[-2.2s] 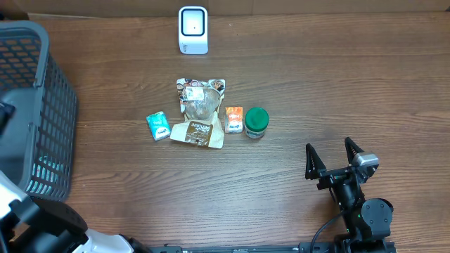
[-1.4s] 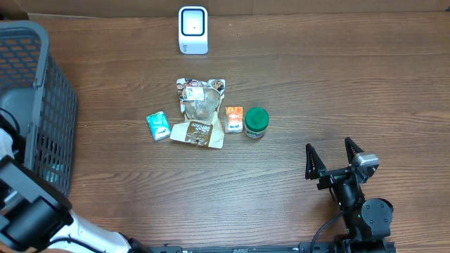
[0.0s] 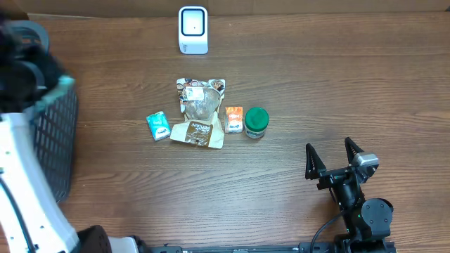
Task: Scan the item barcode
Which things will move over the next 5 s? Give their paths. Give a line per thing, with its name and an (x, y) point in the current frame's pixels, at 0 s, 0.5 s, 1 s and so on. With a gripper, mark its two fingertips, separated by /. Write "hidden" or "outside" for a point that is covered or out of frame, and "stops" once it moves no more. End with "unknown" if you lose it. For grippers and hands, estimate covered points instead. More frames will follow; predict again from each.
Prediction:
large teal packet: (51, 96) (171, 115) (209, 140) (214, 149) (217, 155) stops
robot's left gripper: (57, 71)/(58, 71) (182, 103)/(182, 103) (218, 135)/(218, 135) (214, 140)/(233, 141) (214, 128)/(233, 129) (171, 93)/(196, 91) (115, 85)/(153, 78) (110, 85)/(147, 77) stops
robot's right gripper: (310, 146)/(345, 139) (310, 146)/(345, 139) (310, 146)/(345, 139) (310, 146)/(345, 139) (310, 146)/(345, 139) (310, 146)/(345, 139) (310, 146)/(345, 139) (310, 146)/(345, 139) (307, 148)/(341, 139) (305, 148)/(338, 138) (302, 114)/(336, 112)

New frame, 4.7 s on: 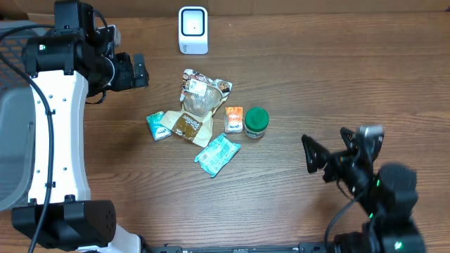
jar with green lid: (256, 122) (256, 122) (256, 122) (256, 122) (256, 122) (257, 123) (260, 125) (259, 125) (247, 116) (248, 96) (248, 92)
robot's right gripper: (305, 138)/(339, 130) (295, 104)/(328, 105) (258, 94)/(285, 92) (246, 114)/(274, 108) (244, 120)/(272, 112) (251, 126)/(268, 119) (255, 130)/(267, 118) (255, 129)/(268, 119) (242, 114)/(257, 108) (252, 95)/(257, 90) (256, 90)/(258, 84)

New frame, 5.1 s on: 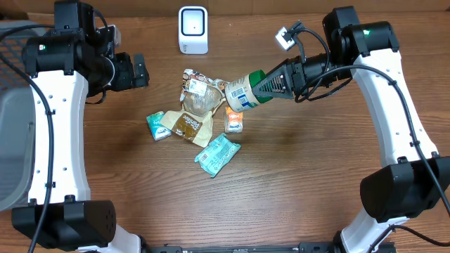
jar with green lid: (248, 91) (254, 81) (226, 14) hidden hidden hidden hidden hidden (321, 99) (318, 110) (319, 116)
robot's right gripper: (256, 90)/(258, 85) (257, 75)/(267, 70) (224, 20)/(242, 8) (207, 3)/outside (196, 24)/(199, 8) (195, 22)/(199, 6) (219, 7)/outside (315, 62)/(338, 64) (314, 95)/(332, 99) (311, 107)/(328, 112) (315, 109)/(333, 113)

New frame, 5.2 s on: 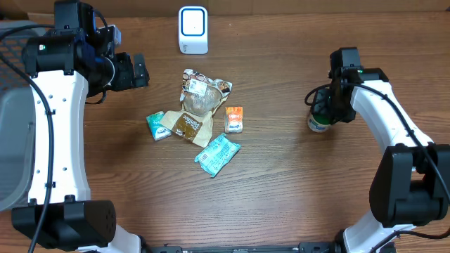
large teal packet: (217, 155) (217, 155) (217, 155) (217, 155) (217, 155) (217, 155) (217, 155) (217, 155) (217, 155) (222, 149) (240, 124)
jar with green lid: (321, 117) (336, 117) (359, 117) stops
robot's right gripper: (317, 111)/(334, 115) (332, 110)/(349, 116) (358, 110)/(374, 119) (348, 109)/(378, 126) (300, 85)/(329, 98) (239, 119)/(261, 115) (229, 133)/(246, 126) (225, 139)/(235, 134) (221, 146)/(225, 145) (232, 149)/(232, 149) (253, 108)/(253, 108)

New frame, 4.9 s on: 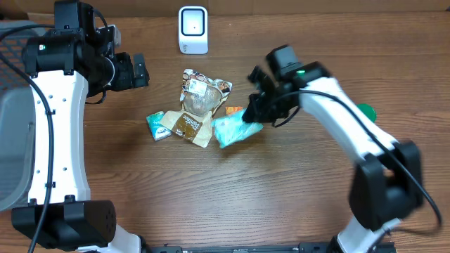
large teal packet: (236, 128) (253, 107) (247, 75) (242, 43) hidden (205, 4) (201, 4) (202, 4) hidden (322, 61) (328, 88)
robot's right gripper: (247, 118)/(247, 118) (269, 99)/(269, 99) (274, 98)/(274, 98) (257, 28)/(257, 28) outside (203, 4)/(203, 3) (199, 2)/(199, 1) (202, 2)/(202, 2) (266, 6)/(266, 6) (347, 62)/(347, 62) (345, 90)/(345, 90)

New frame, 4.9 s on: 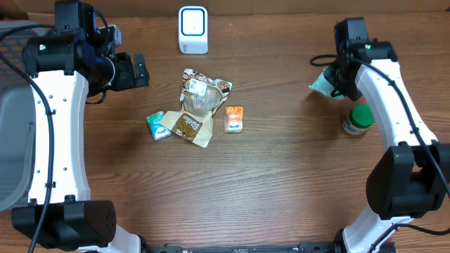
large teal packet: (327, 84) (331, 101) stops
small orange tissue pack: (233, 119) (233, 119) (233, 119) (233, 119) (235, 118) (239, 117) (243, 116) (243, 116) hidden hidden hidden
robot's right gripper: (344, 86)/(344, 86) (341, 90)/(359, 104) (290, 80)/(308, 87) (230, 110)/(232, 110) (227, 132)/(227, 132) (265, 118)/(265, 118) (261, 110)/(263, 111) (228, 99)/(230, 100) (230, 119)/(233, 120) (256, 120)/(260, 121) (256, 112)/(268, 115)

